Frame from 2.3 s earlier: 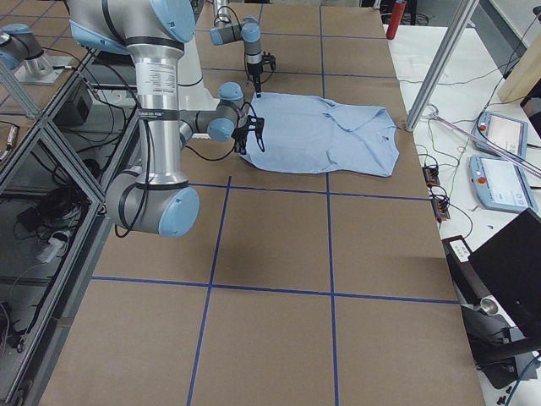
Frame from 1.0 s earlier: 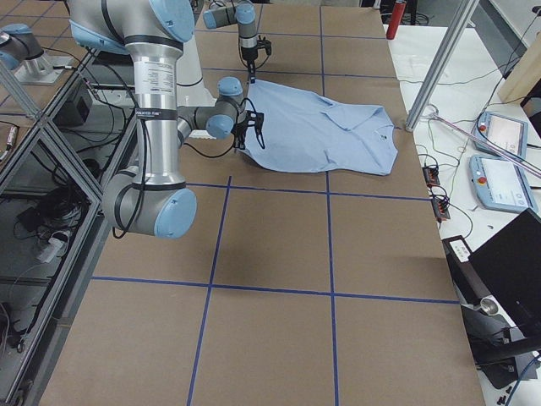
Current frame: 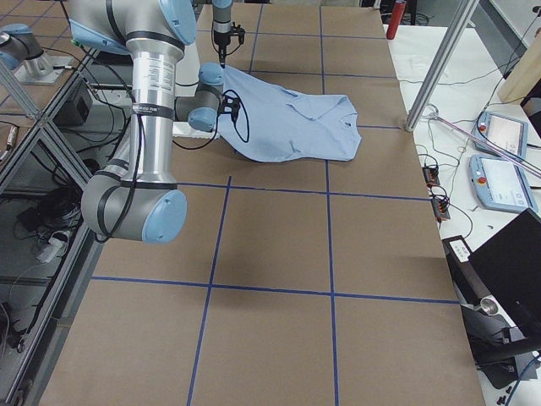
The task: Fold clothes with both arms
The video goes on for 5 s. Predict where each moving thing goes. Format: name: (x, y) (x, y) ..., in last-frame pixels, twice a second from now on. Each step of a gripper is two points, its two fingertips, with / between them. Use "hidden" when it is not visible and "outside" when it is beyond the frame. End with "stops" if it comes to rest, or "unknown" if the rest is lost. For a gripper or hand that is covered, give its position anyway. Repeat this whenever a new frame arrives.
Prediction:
light blue shirt: (287, 121) (296, 123) (305, 124) (312, 125) (315, 124) (318, 124) stops
robot's left gripper: (222, 69)/(222, 69) (234, 68)/(234, 68) (257, 63)/(257, 63) (287, 63)/(287, 63) (314, 64)/(314, 64) (328, 74)/(328, 74) (335, 81)/(336, 81) (337, 80)/(337, 80) (338, 81)/(338, 81) (336, 77)/(339, 83) (335, 74)/(340, 84)
robot's right gripper: (211, 130)/(211, 130) (230, 132)/(230, 133) (262, 137)/(262, 137) (291, 138)/(291, 138) (323, 131)/(323, 131) (347, 136)/(347, 137) (348, 144)/(348, 145) (348, 146)/(347, 147) (347, 145)/(347, 145) (348, 141)/(345, 149) (335, 129)/(330, 148)

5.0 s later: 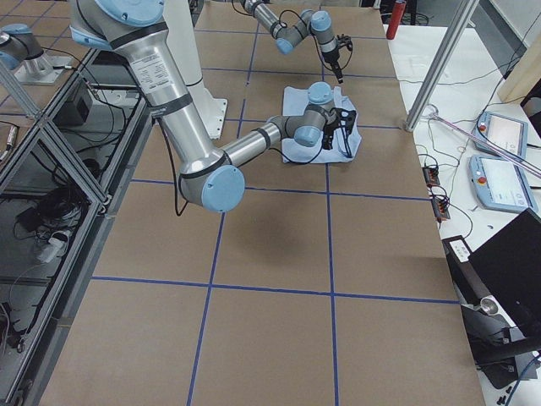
light blue shirt: (320, 125) (320, 125) (320, 125) (319, 126) (319, 126) (299, 134) (279, 141) (262, 148) stops
robot's left gripper: (335, 74)/(340, 84) (335, 73)/(340, 83) (335, 73)/(340, 83) (335, 73)/(340, 83) (335, 73)/(340, 83) (335, 73)/(340, 82) (335, 72)/(340, 81) (325, 73)/(329, 81) (287, 91)/(295, 97) (263, 102)/(274, 109) (259, 104)/(269, 111)
robot's right gripper: (334, 129)/(329, 148) (301, 140)/(296, 158) (295, 147)/(291, 164) (292, 154)/(290, 161) (284, 158)/(284, 159) (239, 158)/(239, 159) (197, 154)/(197, 159) (223, 130)/(222, 149) (261, 115)/(259, 136) (271, 110)/(269, 131) (272, 110)/(270, 131)

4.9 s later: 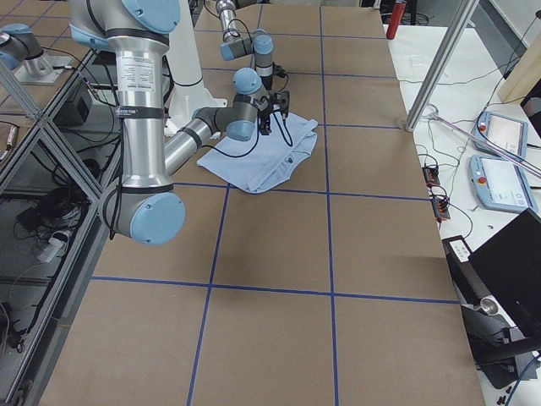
light blue shirt: (262, 148) (262, 148) (262, 148) (262, 148) (262, 148) (262, 148) (264, 146) (274, 140) (292, 133) (310, 126) (311, 128)
robot's left gripper: (260, 104)/(270, 111) (260, 103)/(265, 107) (261, 103)/(264, 105) (258, 99)/(268, 107) (258, 100)/(268, 108) (261, 104)/(265, 108) (265, 105)/(266, 105) (287, 96)/(287, 97) (320, 94)/(320, 94) (346, 98)/(346, 98) (355, 100)/(355, 101)

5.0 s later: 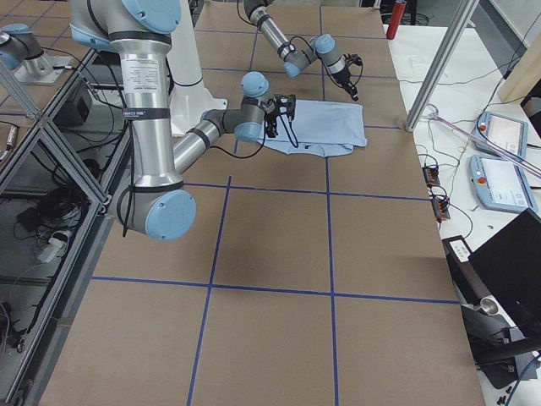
robot's left gripper: (355, 100)/(356, 101) (349, 86)/(355, 93) (334, 68)/(338, 75) (328, 63)/(331, 69) (326, 64)/(330, 71) (325, 65)/(329, 72) (325, 66)/(328, 73) (321, 70)/(325, 77) (320, 72)/(323, 79) stops
robot's right gripper: (278, 113)/(276, 134) (281, 117)/(279, 136) (276, 117)/(277, 132) (267, 121)/(271, 132) (262, 129)/(268, 139) (260, 132)/(266, 142) (260, 135)/(266, 144) (262, 138)/(268, 147) (263, 142)/(269, 152) (264, 145)/(269, 154) (277, 135)/(283, 145)

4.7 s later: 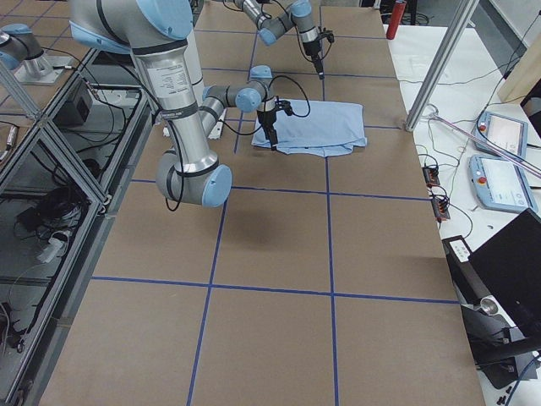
robot's right gripper: (268, 140)/(274, 150) (285, 133)/(292, 142) (292, 135)/(298, 145) (293, 139)/(299, 149) (292, 140)/(298, 150) (295, 143)/(300, 154) (297, 151)/(303, 162) (302, 140)/(308, 152) (307, 130)/(314, 141) (309, 139)/(316, 149) (308, 141)/(315, 151)

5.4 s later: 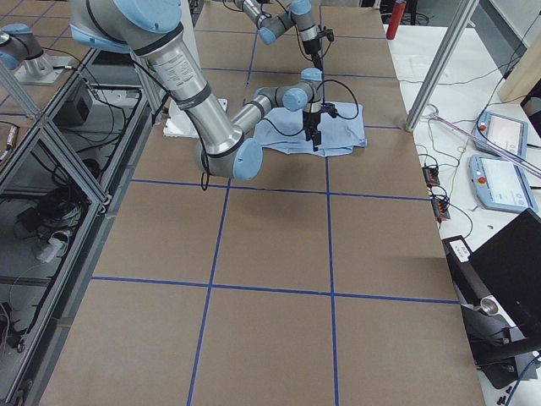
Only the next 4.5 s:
robot's left gripper: (319, 73)/(321, 79) (319, 73)/(321, 80) (319, 73)/(321, 80) (319, 73)/(321, 80) (319, 73)/(321, 80) (319, 73)/(322, 79) (317, 74)/(319, 80) (295, 80)/(299, 86) (269, 88)/(277, 93) (258, 94)/(267, 100)
robot's right gripper: (308, 141)/(315, 151) (308, 139)/(315, 149) (306, 140)/(313, 150) (306, 142)/(313, 152) (310, 145)/(317, 155) (313, 151)/(320, 161) (315, 140)/(322, 152) (304, 119)/(309, 133) (289, 104)/(291, 121) (285, 104)/(286, 120)

